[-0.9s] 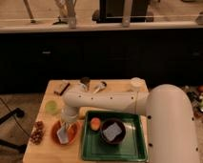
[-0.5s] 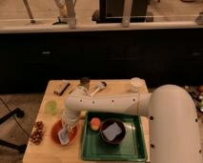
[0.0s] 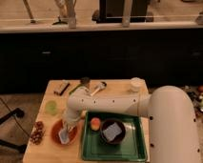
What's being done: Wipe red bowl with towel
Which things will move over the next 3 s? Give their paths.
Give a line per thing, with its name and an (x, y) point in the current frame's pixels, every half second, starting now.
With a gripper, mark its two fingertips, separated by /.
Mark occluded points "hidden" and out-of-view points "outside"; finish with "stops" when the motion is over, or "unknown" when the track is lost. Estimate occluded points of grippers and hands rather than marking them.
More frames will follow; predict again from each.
gray-blue towel: (64, 136) (63, 133) (64, 136) (65, 138) (64, 139) (62, 139) (60, 139)
robot's right gripper: (66, 130)/(64, 128) (65, 127)/(63, 126) (60, 131)/(58, 130) (67, 133)/(65, 132) (68, 129)/(66, 127) (63, 128)/(61, 127) (61, 133)/(59, 132)

